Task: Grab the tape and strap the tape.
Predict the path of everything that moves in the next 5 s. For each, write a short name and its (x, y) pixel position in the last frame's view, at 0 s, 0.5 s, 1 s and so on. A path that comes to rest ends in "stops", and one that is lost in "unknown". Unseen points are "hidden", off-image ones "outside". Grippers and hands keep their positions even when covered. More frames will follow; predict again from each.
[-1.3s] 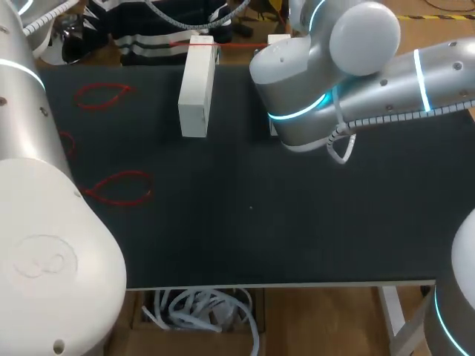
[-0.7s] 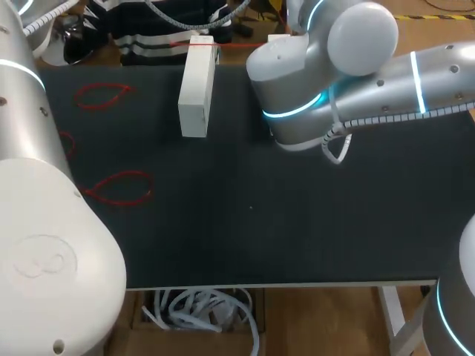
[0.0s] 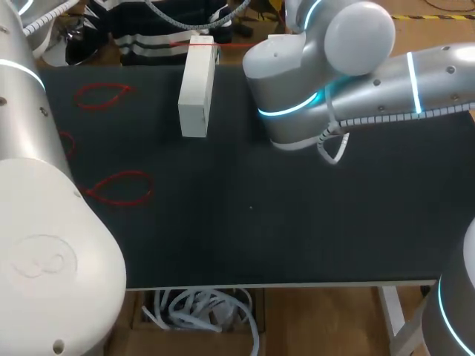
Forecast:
robot's right gripper: outside outside outside outside (308, 0) (305, 3) (300, 2) (297, 4) (295, 4) stops

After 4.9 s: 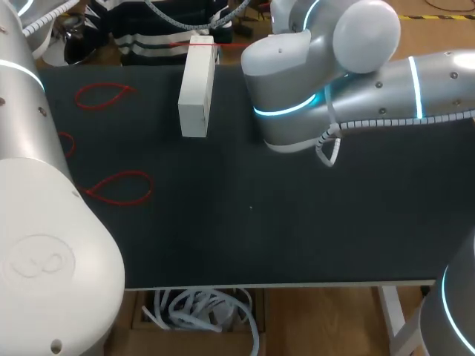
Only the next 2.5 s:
robot's left gripper: (277, 2) (277, 2) (278, 2) (278, 2) (278, 2) (225, 8)
robot's right gripper: (291, 5) (293, 5) (300, 9) (345, 12) (363, 6) (366, 6)

